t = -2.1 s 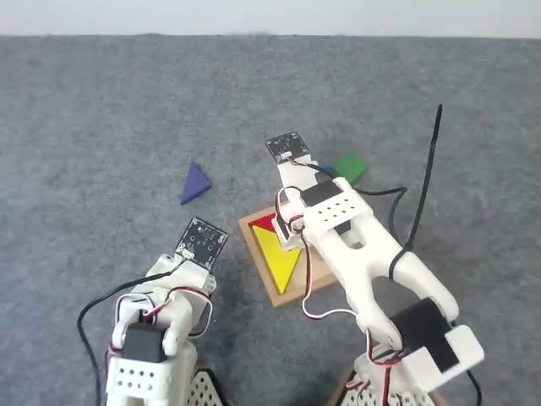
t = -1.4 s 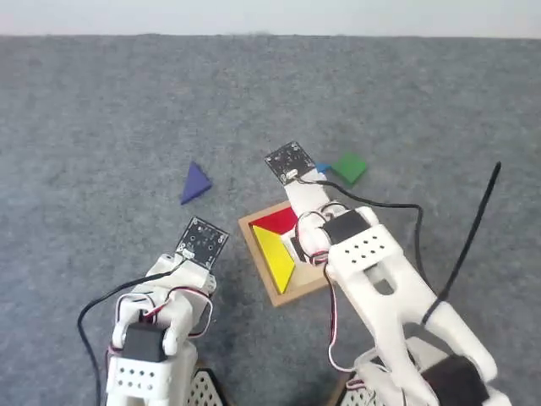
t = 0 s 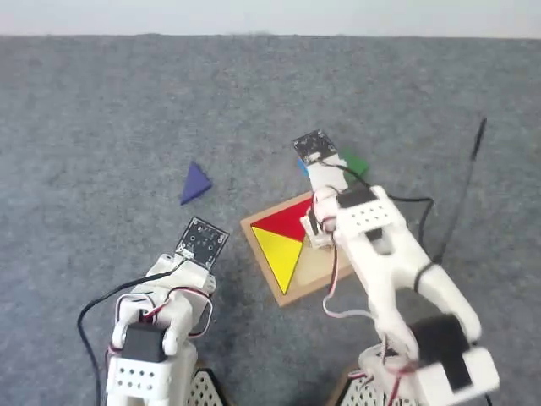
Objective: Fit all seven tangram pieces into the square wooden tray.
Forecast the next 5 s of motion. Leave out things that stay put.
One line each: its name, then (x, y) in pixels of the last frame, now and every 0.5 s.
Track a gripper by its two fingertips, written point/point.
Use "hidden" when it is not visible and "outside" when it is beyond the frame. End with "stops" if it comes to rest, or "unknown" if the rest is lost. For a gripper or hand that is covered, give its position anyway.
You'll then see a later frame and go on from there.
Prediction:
right gripper: (330, 228)/(338, 223) (324, 229)/(332, 225) (315, 238)/(324, 233) (317, 233)/(325, 228) (324, 228)/(333, 223) (326, 227)/(335, 222) (329, 226)/(337, 221) (330, 225)/(339, 221) (335, 186)/(349, 182) (343, 177)/(367, 162) (343, 176)/(366, 160)

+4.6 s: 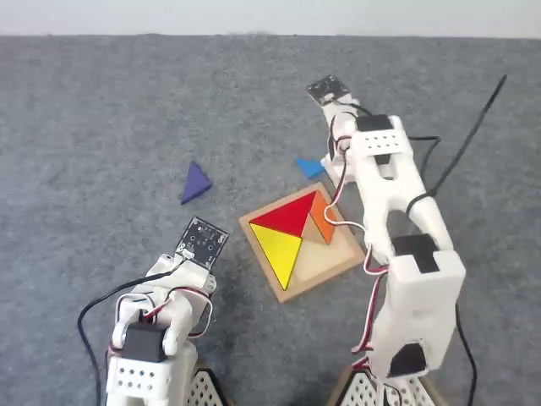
green square: hidden hidden hidden (383, 161) (338, 193) hidden hidden hidden hidden hidden hidden
right gripper: (344, 177)/(370, 160) (342, 176)/(365, 159) (341, 176)/(360, 159) (367, 170)/(388, 153) (327, 200)/(348, 184) (313, 218)/(336, 202) (311, 229)/(333, 214) (306, 240)/(327, 223) (306, 261)/(321, 240) (309, 267)/(322, 244) (309, 268)/(322, 245)

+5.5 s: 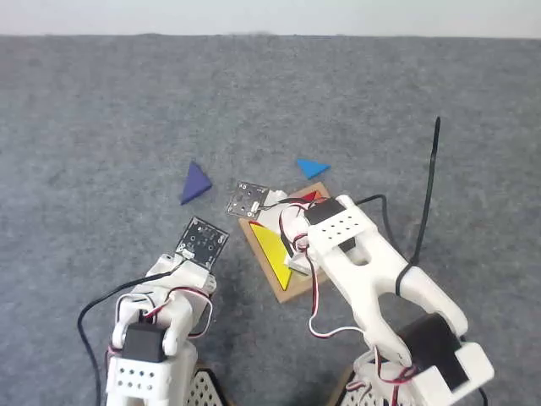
right gripper: (309, 269)/(323, 244) (313, 264)/(327, 240) (327, 249)/(340, 234) (332, 251)/(341, 242) (327, 251)/(335, 244) (308, 254)/(315, 247) (309, 259)/(316, 253) (310, 262)/(317, 256) (309, 260)/(315, 253) (306, 255)/(312, 248) (305, 253)/(309, 244)

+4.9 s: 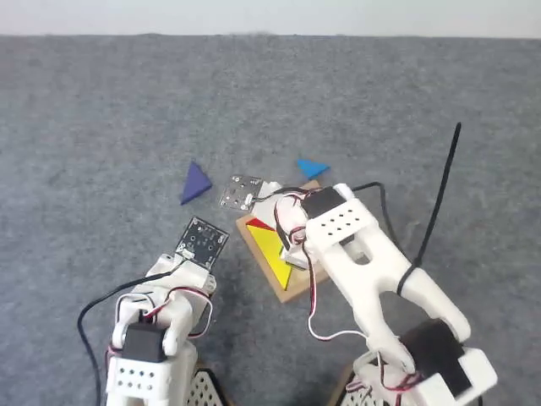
square wooden tray: (300, 241) (300, 241) (300, 241) (302, 232) (303, 230) (301, 231) (292, 236) stops
large yellow triangle: (276, 250) (276, 250) (276, 250) (280, 242) (281, 239) (278, 239) (265, 238) stops
orange parallelogram: hidden (320, 215) (320, 215) (320, 204) (320, 201) (320, 204) (317, 218) stops
green square: hidden (309, 255) hidden hidden hidden (311, 242) (295, 251) stops
right gripper: (304, 252)/(309, 244) (312, 253)/(315, 244) (316, 256)/(318, 247) (316, 255)/(319, 246) (347, 232)/(352, 225) (369, 226)/(376, 220) (352, 247)/(358, 240) (355, 209)/(364, 201) (304, 176)/(321, 156) (300, 174)/(316, 152) (303, 173)/(317, 153)

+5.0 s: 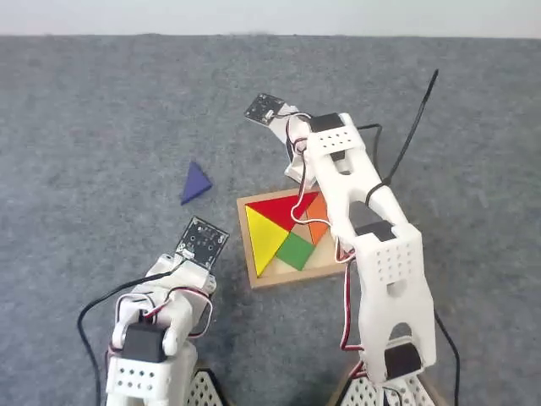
small light blue triangle: hidden hidden hidden hidden hidden hidden hidden (314, 224) (288, 234) (278, 234) (272, 231)
right gripper: (303, 173)/(317, 153) (304, 172)/(317, 155) (311, 164)/(325, 145) (299, 172)/(314, 152) (300, 170)/(310, 156) (307, 160)/(318, 147) (304, 174)/(317, 162) (301, 228)/(320, 218) (276, 233)/(295, 228) (264, 233)/(286, 228) (266, 220)/(291, 213)

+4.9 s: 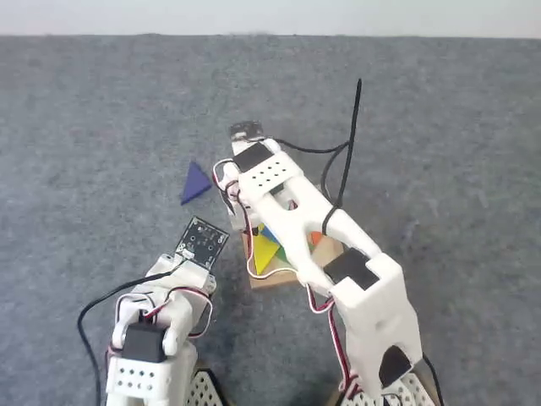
small light blue triangle: (272, 232) (273, 230) (273, 230) (272, 232) (274, 235) (277, 239) (279, 242) (277, 244) stops
right gripper: (257, 233)/(281, 227) (302, 167)/(327, 160) (299, 216)/(312, 206) (280, 219)/(289, 212) (277, 223)/(285, 217) (278, 228)/(285, 221) (280, 232)/(287, 225) (287, 239)/(294, 232) (294, 245)/(301, 238) (291, 238)/(299, 231) (285, 229)/(292, 222)

